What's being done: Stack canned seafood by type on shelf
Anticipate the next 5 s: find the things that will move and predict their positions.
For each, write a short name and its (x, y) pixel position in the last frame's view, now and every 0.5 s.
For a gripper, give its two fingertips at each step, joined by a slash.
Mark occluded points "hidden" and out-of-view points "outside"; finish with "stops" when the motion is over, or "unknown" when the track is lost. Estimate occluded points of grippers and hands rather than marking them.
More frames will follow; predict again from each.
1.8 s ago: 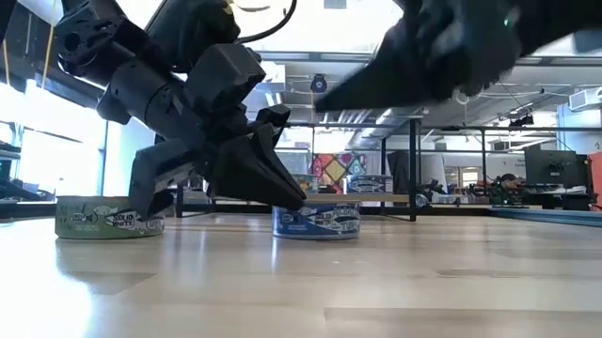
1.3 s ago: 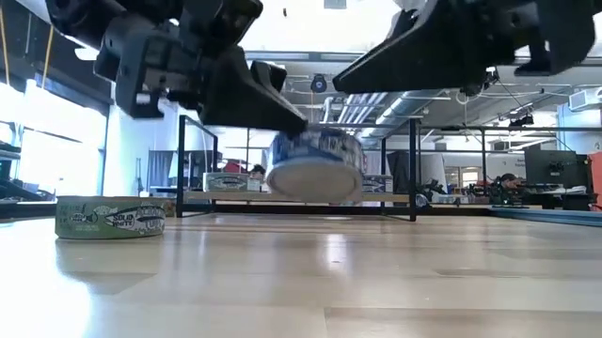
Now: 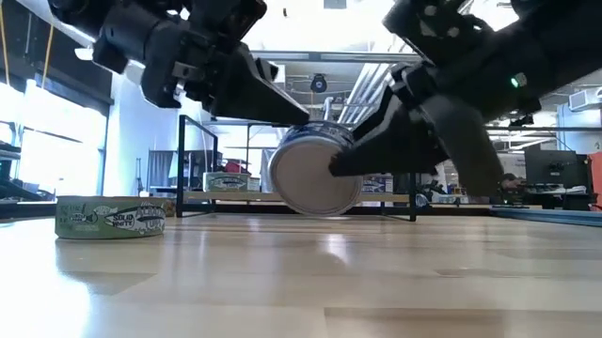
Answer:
dark blue tuna can: (316, 169) (332, 111) (341, 121) (354, 154) (357, 163) (358, 169) stops
robot's left gripper: (307, 122)/(306, 122) (231, 158)/(230, 158) (217, 141)/(216, 141) (217, 139)/(216, 139) (218, 138)/(217, 137) (218, 137)/(217, 137) (219, 136)/(218, 136) stops
robot's right gripper: (333, 163)/(334, 151) (343, 61)/(344, 55) (341, 123)/(342, 117) (360, 158)/(360, 152) (362, 169)/(362, 158) (345, 159)/(348, 146) (336, 158)/(343, 153) (349, 161)/(356, 156) (368, 162)/(373, 156) (341, 149)/(347, 146) (334, 166)/(335, 166)

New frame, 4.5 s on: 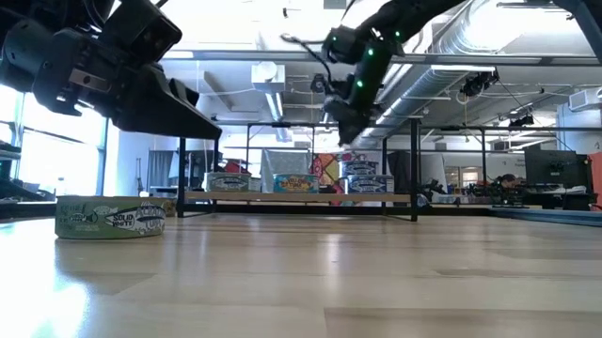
robot's left gripper: (219, 134)/(218, 134) (220, 132)/(219, 132) (220, 133)/(219, 132) (207, 128)/(206, 127) (215, 112)/(214, 112) (231, 103)/(230, 102) (231, 103)/(230, 102) (220, 114)/(219, 114) (82, 75)/(79, 75) (70, 93)/(62, 91) (105, 199)/(82, 210)
robot's right gripper: (341, 149)/(347, 146) (334, 166)/(335, 166) (340, 161)/(340, 161) (291, 145)/(291, 145) (390, 150)/(390, 150) (475, 128)/(475, 128) (554, 107)/(554, 109) (496, 114)/(495, 131) (393, 173)/(403, 174) (380, 205)/(393, 205) (377, 204)/(390, 204)

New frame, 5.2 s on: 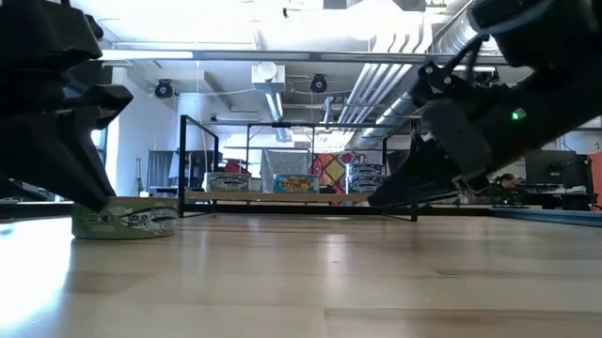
green albacore tuna can: (125, 218) (131, 202) (144, 168) (164, 166) (184, 163) (194, 147) (191, 111) (188, 74) (191, 47) (192, 43) (193, 66)
robot's left gripper: (106, 207)/(104, 209) (113, 171)/(112, 171) (123, 124)/(123, 124) (127, 115)/(127, 115) (192, 63)/(180, 59) (224, 132)/(208, 142) (206, 156)/(201, 161) (203, 66)/(194, 56) (211, 3)/outside (212, 23)/(194, 4) (221, 51)/(190, 35)
robot's right gripper: (368, 204)/(378, 205) (225, 155)/(236, 143) (190, 196)/(195, 160) (168, 182)/(176, 170) (228, 172)/(235, 165) (218, 164)/(227, 159) (245, 185)/(257, 173) (255, 207)/(271, 195) (166, 43)/(189, 65) (170, 58)/(185, 63) (179, 108)/(193, 110)

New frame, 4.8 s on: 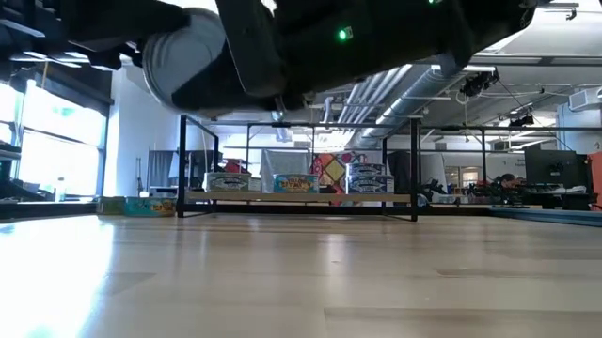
green albacore tuna can: (192, 62) (196, 73) (196, 88) (197, 88) (195, 87) (179, 107) (180, 110) (204, 82) (238, 46) (254, 69) (251, 121)
robot's left gripper: (212, 38)/(185, 18) (226, 83)/(203, 83) (221, 57)/(202, 59) (215, 79)/(195, 82) (203, 91)/(184, 91) (191, 100)/(172, 101) (154, 131)/(132, 135) (209, 79)/(204, 88) (236, 37)/(235, 44) (252, 62)/(251, 70) (245, 121)/(245, 128)
robot's right gripper: (180, 99)/(193, 101) (181, 109)/(194, 112) (183, 122)/(197, 123) (183, 119)/(196, 122) (181, 117)/(195, 119) (184, 130)/(200, 130) (243, 217)/(262, 204) (261, 212)/(284, 201) stops

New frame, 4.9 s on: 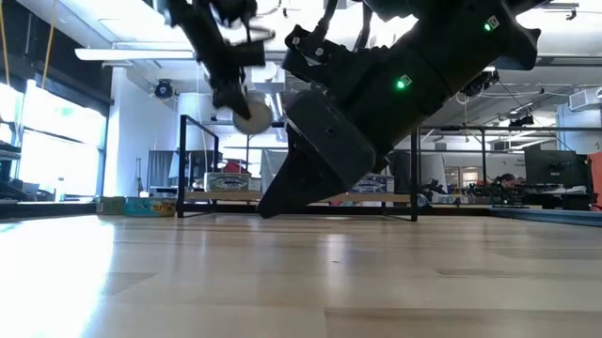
green albacore tuna can: (252, 116) (247, 138) (243, 159) (241, 166) (241, 169) (241, 169) (241, 169) (241, 169) (241, 169) hidden hidden
teal yellowfin tuna can: hidden hidden hidden hidden hidden hidden hidden (393, 228) (328, 220) (312, 219) (291, 218)
robot's left gripper: (246, 109)/(247, 115) (242, 148)/(242, 156) (241, 153)/(238, 166) (244, 144)/(243, 157) (240, 145)/(239, 158) (272, 111)/(272, 106) (301, 79)/(283, 66) (303, 98)/(292, 94) (297, 171)/(283, 180) (275, 147)/(273, 166) (259, 177)/(234, 189)
robot's right gripper: (263, 210)/(286, 197) (263, 211)/(287, 198) (264, 211)/(287, 198) (264, 211)/(287, 198) (264, 211)/(287, 198) outside/(394, 58) outside (356, 116)/(358, 119) (401, 187)/(404, 187) (373, 200)/(375, 200) (384, 179)/(386, 179)

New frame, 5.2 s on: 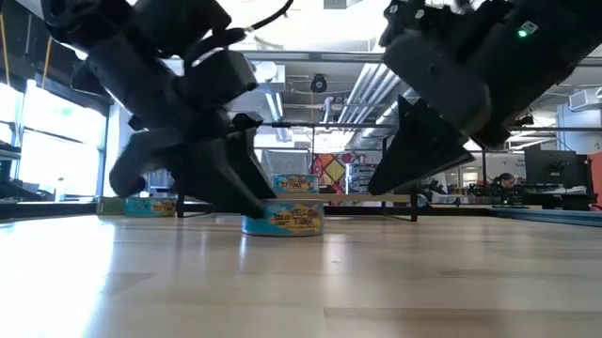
teal yellowfin tuna can: (282, 218) (275, 216) (279, 190) (290, 162) (301, 135) (304, 136) (303, 155) (303, 165) (300, 171) stops
robot's left gripper: (272, 203)/(259, 215) (265, 199)/(265, 200) (277, 154)/(277, 154) (279, 152)/(279, 152) (244, 158)/(243, 158) (204, 148)/(204, 148) (191, 155)/(190, 155) (194, 152)/(193, 152) (193, 152)/(193, 152) (182, 147)/(181, 148) (146, 146)/(146, 146)
robot's right gripper: (374, 188)/(377, 188) (340, 190)/(344, 188) (307, 167)/(306, 137) (288, 199)/(291, 168) (297, 179)/(300, 165) (292, 108)/(296, 101) (302, 159)/(303, 152) (298, 167)/(301, 151) (289, 153)/(295, 139) (219, 130)/(238, 130) (245, 125)/(268, 133)

